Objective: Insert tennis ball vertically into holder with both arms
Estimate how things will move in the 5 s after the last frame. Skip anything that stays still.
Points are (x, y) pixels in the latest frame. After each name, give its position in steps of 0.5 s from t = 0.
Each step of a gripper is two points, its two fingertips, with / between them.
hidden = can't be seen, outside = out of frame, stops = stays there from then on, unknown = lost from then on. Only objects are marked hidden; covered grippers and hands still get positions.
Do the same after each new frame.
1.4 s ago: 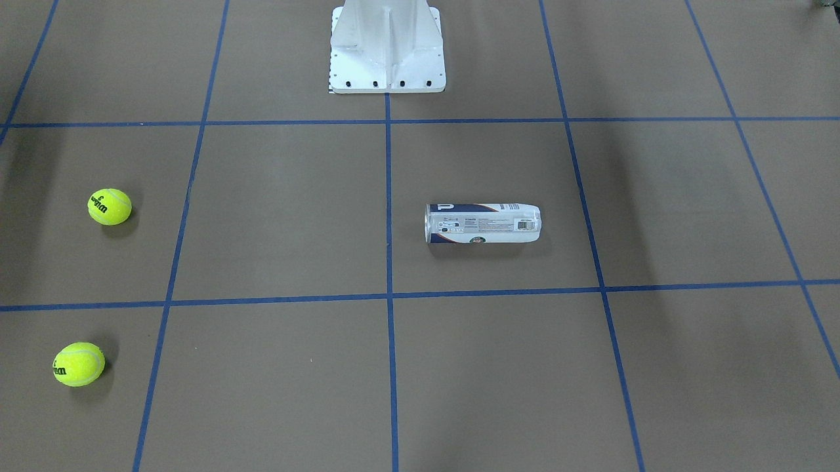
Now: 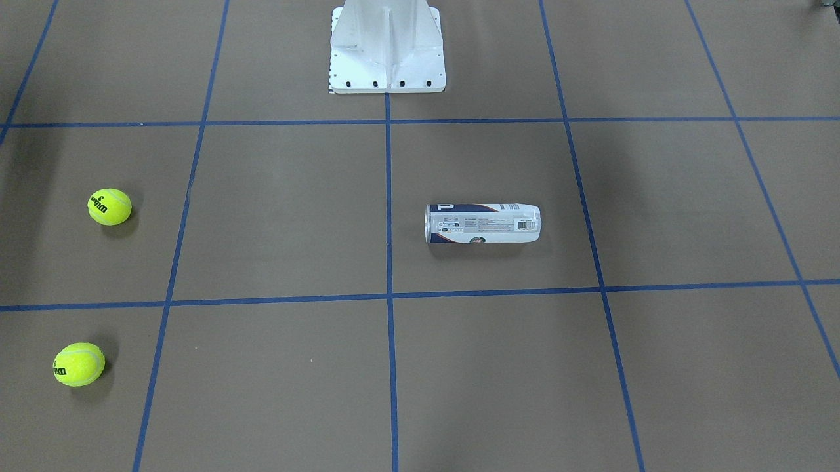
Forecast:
robot's left gripper: outside outside/(795, 231) (662, 262)/(611, 220) (493, 224)/(465, 180) (449, 219)/(435, 178) (435, 222)/(427, 185) (434, 234)/(429, 198) (429, 236)/(425, 200) (428, 237)/(424, 202) (431, 240)/(427, 206) (425, 238)/(422, 209)

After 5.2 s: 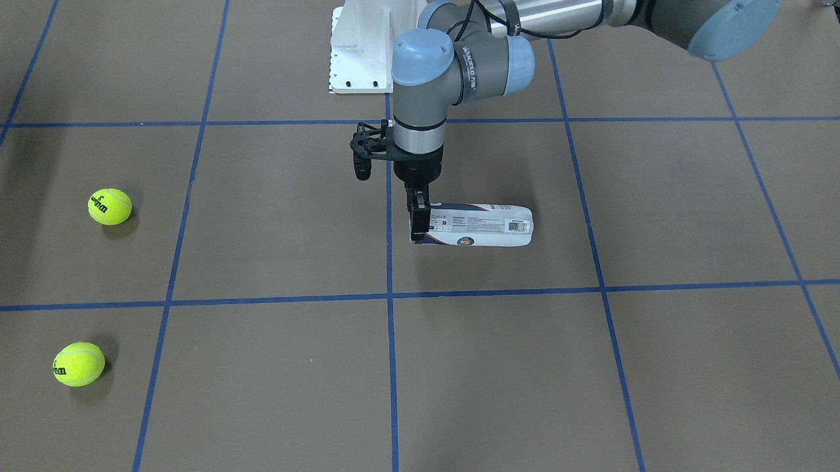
white and blue tennis ball can: (472, 226) (426, 212) (380, 198) (374, 207) (368, 216) (387, 228) (407, 240) stops
robot's left gripper: (417, 237)/(413, 209) (393, 216)/(377, 191) (354, 197)/(324, 169) (353, 186)/(306, 155) (383, 216)/(333, 186) (406, 239)/(358, 210) (425, 248)/(378, 221) (440, 240)/(395, 213) stops

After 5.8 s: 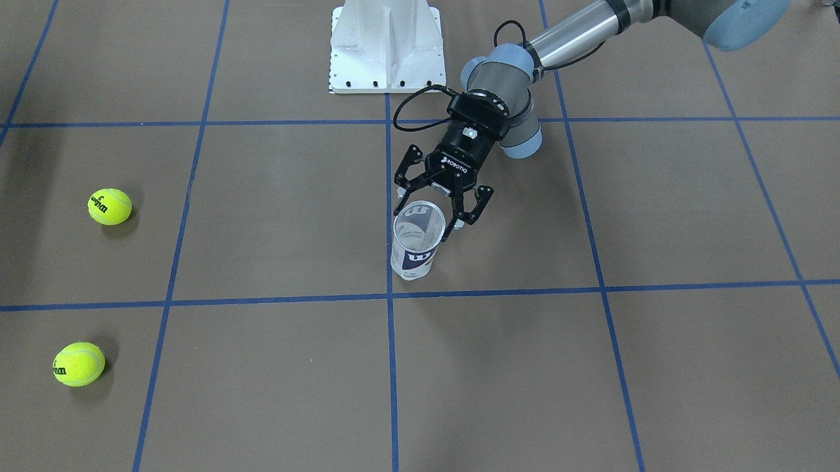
robot's left gripper: (440, 238)/(398, 215) (441, 237)/(391, 210) (434, 227)/(381, 196) (441, 200)/(383, 162) (503, 204)/(450, 172) (519, 217)/(473, 190) (495, 221)/(451, 198) stops
robot's right gripper: outside outside outside outside outside outside outside (65, 207)/(14, 210) (117, 204)/(66, 208) (121, 204)/(70, 207) (129, 203)/(80, 207)

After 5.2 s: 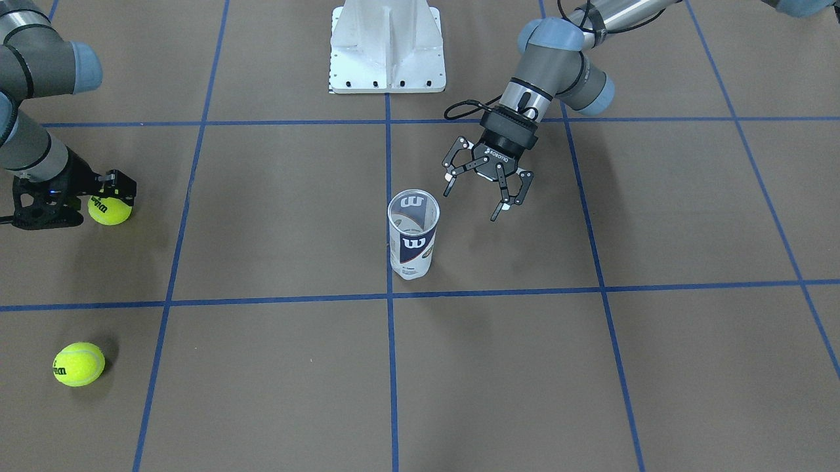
yellow tennis ball: (110, 206) (116, 205) (121, 205) (137, 205) (165, 200) (192, 190) (218, 181) (247, 172) (276, 163) (315, 168) (359, 181)
robot's left gripper: (489, 220)/(447, 197) (490, 220)/(447, 197) (488, 221)/(445, 198) (474, 229)/(431, 208) (456, 233)/(413, 212) (445, 236)/(402, 215) (439, 239)/(396, 217) (435, 242)/(392, 220) (436, 249)/(392, 228) (426, 256)/(382, 235) (424, 258)/(383, 239)
robot's right gripper: (131, 203)/(82, 207) (130, 206)/(95, 209) (133, 200)/(98, 206) (156, 201)/(120, 209) (187, 197)/(150, 206) (206, 189)/(169, 200) (241, 176)/(203, 188) (262, 167)/(223, 180) (296, 154)/(257, 169) (339, 157)/(298, 172) (397, 166)/(355, 179)

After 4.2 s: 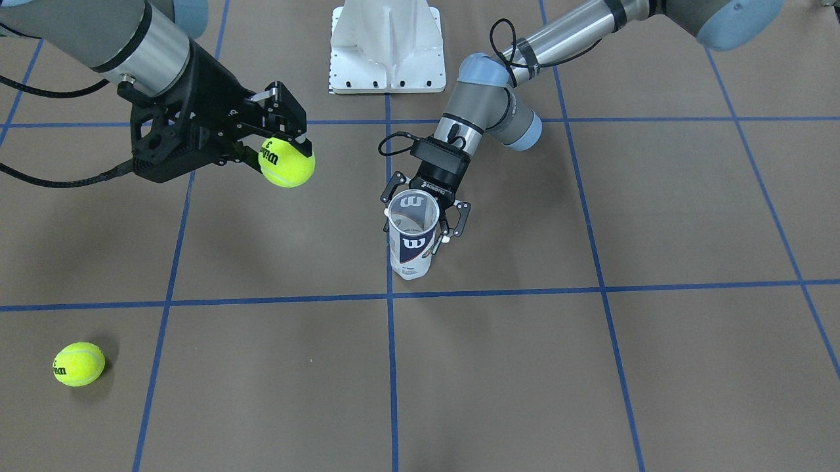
yellow tennis ball: (286, 160) (330, 173) (374, 185) (402, 195) (407, 201) (406, 212) (403, 224) (400, 236) (402, 247) (403, 257) (405, 261)
robot's left gripper: (431, 253)/(387, 231) (426, 257)/(382, 236) (423, 258)/(383, 239) (420, 258)/(383, 240) (416, 257)/(379, 239) (414, 258)/(378, 241) (417, 261)/(380, 243) stops
robot's right gripper: (310, 154)/(270, 169) (360, 159)/(318, 173) (409, 174)/(366, 186) (428, 197)/(384, 207) (432, 200)/(389, 209) (428, 199)/(386, 208) (421, 197)/(379, 206) (428, 196)/(369, 208) (406, 214)/(344, 225) (252, 303)/(185, 316) (126, 368)/(56, 390)

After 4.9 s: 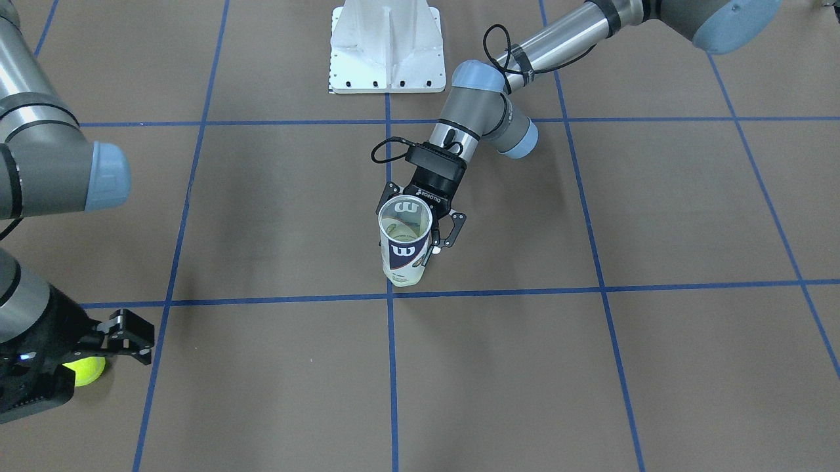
yellow tennis ball: (79, 364) (79, 364) (79, 364) (79, 365) (76, 366) (74, 368) (73, 376) (101, 381) (142, 385) (230, 322) (320, 255)
robot's right gripper: (149, 358)/(78, 380) (90, 378)/(19, 402) (73, 376)/(3, 400) (85, 366)/(20, 388) (101, 353)/(39, 374) (97, 352)/(38, 372) (94, 360)/(52, 374) (97, 378)/(53, 393) (162, 372)/(118, 384) (277, 310)/(236, 321) (376, 224)/(335, 238)

